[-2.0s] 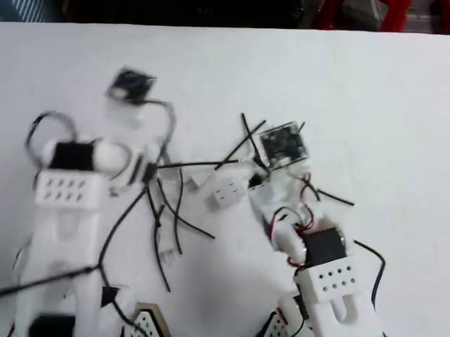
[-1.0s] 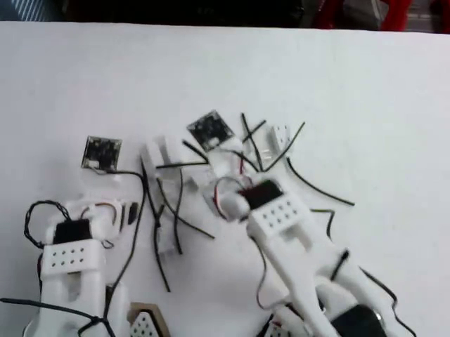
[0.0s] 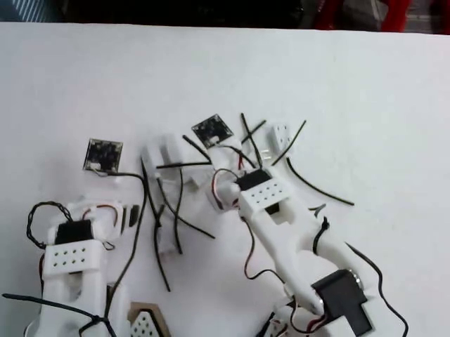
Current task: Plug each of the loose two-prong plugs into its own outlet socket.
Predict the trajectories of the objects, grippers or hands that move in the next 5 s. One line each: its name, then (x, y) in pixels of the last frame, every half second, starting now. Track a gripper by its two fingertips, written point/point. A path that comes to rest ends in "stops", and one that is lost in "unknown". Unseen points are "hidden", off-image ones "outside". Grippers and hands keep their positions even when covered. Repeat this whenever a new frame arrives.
white outlet socket with black wire: (229, 192) (231, 162) (229, 93) (223, 98) (217, 104) stops
white outlet socket with black wire: (282, 140) (282, 140) hidden hidden (282, 140) (282, 140) (280, 152) (259, 174) (237, 199) (232, 208) (228, 199)
white two-prong plug with black wire: (218, 192) (218, 159) (218, 89) (212, 95) (205, 100) stops
right gripper: (212, 194)/(224, 189) (210, 159)/(224, 153) (208, 88)/(224, 84) (236, 114)/(258, 111) (264, 140)/(293, 138) (271, 142)/(292, 139) (269, 154)/(286, 143) (250, 176)/(259, 162) (231, 207)/(235, 189) (229, 210)/(234, 192) (238, 181)/(242, 163)

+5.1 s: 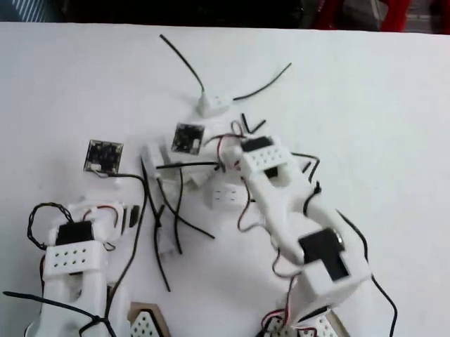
white two-prong plug with black wire: hidden hidden hidden hidden (285, 155) (287, 161) (289, 162) (290, 167) (291, 171) stops
white two-prong plug with black wire: (201, 178) (199, 176) (192, 168) stops
right gripper: (240, 176)/(244, 157) (245, 164)/(249, 151) (245, 158)/(251, 148) (264, 153)/(275, 145) (281, 159)/(293, 150) (283, 168)/(298, 155) (287, 175)/(302, 160) (288, 178)/(302, 164) (288, 181)/(302, 168) (289, 182)/(301, 170) (290, 182)/(301, 172)

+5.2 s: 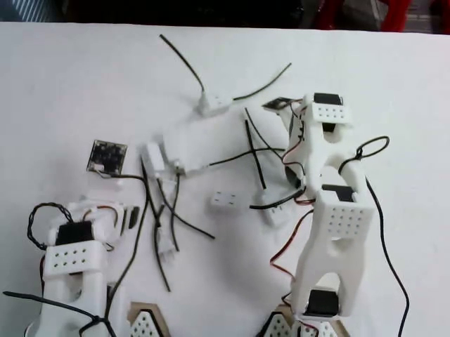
white two-prong plug with black wire: (292, 173) (289, 177) (296, 160) (271, 166) (246, 172) (210, 182) (212, 181) (240, 168) (291, 148) (318, 138) (318, 138)
left gripper: (139, 213)/(134, 212) (139, 213)/(134, 212) (139, 213)/(134, 212) (140, 199)/(135, 197) (141, 185)/(136, 183) (157, 161)/(153, 158) (189, 160)/(186, 157) (200, 173)/(196, 170) (210, 202)/(206, 196) (223, 216)/(219, 198) (233, 208)/(226, 185)
right gripper: (290, 183)/(301, 173) (287, 185)/(297, 176) (292, 166)/(303, 158) (265, 169)/(277, 162) (238, 171)/(251, 166) (200, 185)/(215, 178) (204, 184)/(220, 178) (231, 170)/(247, 166) (283, 144)/(299, 148) (311, 131)/(326, 139) (311, 131)/(326, 139)

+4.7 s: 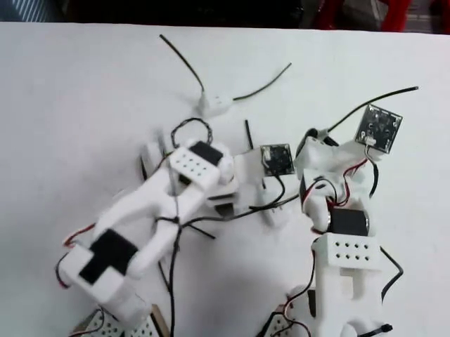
white outlet socket with black wire: (226, 200) (228, 194) (228, 189) (226, 188) (226, 188) hidden hidden hidden hidden hidden (233, 194)
white two-prong plug with black wire: (318, 138) (318, 138) (318, 139) (302, 146) (258, 165) (218, 185) (220, 182) (220, 184) (221, 188) (223, 196) (221, 194)
left gripper: (229, 214)/(225, 190) (236, 203)/(227, 183) (242, 194)/(227, 174) (221, 183)/(205, 168) (172, 181)/(164, 176) (143, 199)/(139, 197) stops
right gripper: (311, 131)/(326, 139) (311, 131)/(326, 139) (311, 132)/(326, 140) (294, 140)/(310, 145) (250, 163)/(265, 162) (210, 185)/(223, 181) (213, 182)/(226, 178) (213, 184)/(227, 179) (214, 188)/(228, 183) (217, 197)/(229, 191) (215, 197)/(227, 190)

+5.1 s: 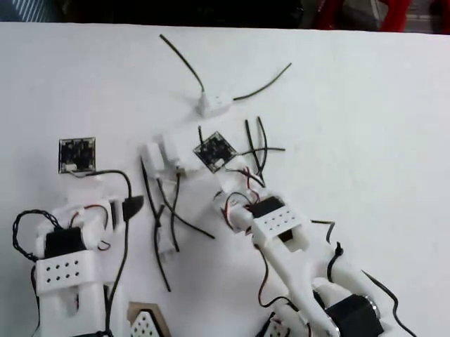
white outlet socket with black wire: (233, 194) (239, 161) (245, 129) (251, 96) (249, 101) (247, 106) stops
white two-prong plug with black wire: (221, 194) (226, 161) (232, 129) (238, 97) hidden hidden (235, 107) stops
white two-prong plug with black wire: (192, 168) (192, 168) (192, 168) (192, 168) (192, 168) (192, 168) (192, 168) (192, 168) (195, 169) (197, 170) (208, 169)
right gripper: (215, 197)/(227, 190) (220, 164)/(233, 158) (225, 132)/(238, 126) (231, 99)/(244, 94) (217, 119)/(233, 113) (202, 138)/(222, 131) (188, 160)/(207, 151) (187, 173)/(198, 160) (191, 176)/(198, 163) (193, 177)/(199, 164) (202, 171)/(213, 170)

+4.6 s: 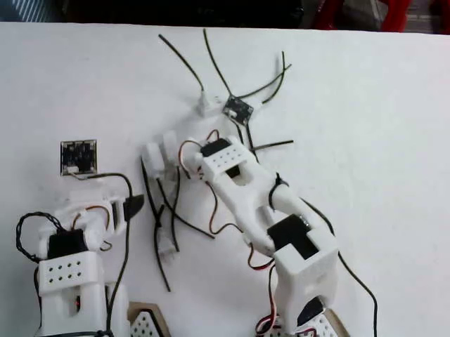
white two-prong plug with black wire: (197, 170) (210, 169) (239, 184) (248, 204) (253, 215) (257, 223) (252, 213) (237, 209) (208, 205) (195, 218) (219, 202)
left gripper: (144, 199)/(140, 196) (144, 199)/(140, 196) (144, 199)/(140, 196) (144, 199)/(140, 196) (144, 199)/(140, 196) (144, 199)/(140, 196) (146, 200)/(142, 197) (149, 200)/(145, 197) (167, 186)/(163, 184) (198, 186)/(193, 184) (204, 188)/(200, 186)
right gripper: (193, 177)/(199, 164) (205, 170)/(216, 171) (233, 183)/(245, 183) (242, 200)/(255, 197) (246, 212)/(259, 208) (250, 224)/(264, 218) (245, 216)/(258, 210) (231, 211)/(244, 206) (202, 208)/(214, 202) (188, 220)/(201, 212) (209, 199)/(224, 194)

